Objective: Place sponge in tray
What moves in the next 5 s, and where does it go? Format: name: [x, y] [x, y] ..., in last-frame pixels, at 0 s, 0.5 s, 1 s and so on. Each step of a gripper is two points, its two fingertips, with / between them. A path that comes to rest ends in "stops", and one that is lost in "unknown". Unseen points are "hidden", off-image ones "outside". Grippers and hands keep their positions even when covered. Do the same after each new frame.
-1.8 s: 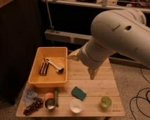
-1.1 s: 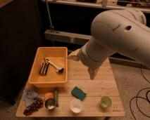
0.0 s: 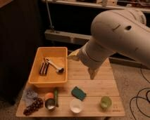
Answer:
robot's right gripper: [70, 60]/[91, 76] [70, 60]/[91, 76] [70, 60]/[91, 76] [72, 53]/[94, 65] [74, 52]/[95, 58] [71, 56]/[91, 60] [66, 75]/[85, 75] [66, 83]/[83, 82] [67, 82]/[83, 80] [68, 82]/[82, 74] [66, 84]/[79, 76]

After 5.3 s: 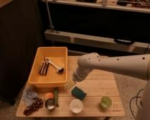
dark green sponge: [79, 93] [79, 93] [79, 93] [79, 93] [79, 93] [79, 94] [80, 90] [82, 83] [82, 70] [71, 57] [55, 58]
robot's right gripper: [66, 87]/[78, 78] [71, 85]/[81, 76] [69, 92]/[79, 82] [68, 97]/[77, 86] [69, 96]/[78, 86] [71, 95]/[80, 85] [73, 93]/[77, 89] [78, 85]/[78, 85] [81, 67]/[82, 67] [70, 54]/[71, 53] [53, 54]/[54, 54]

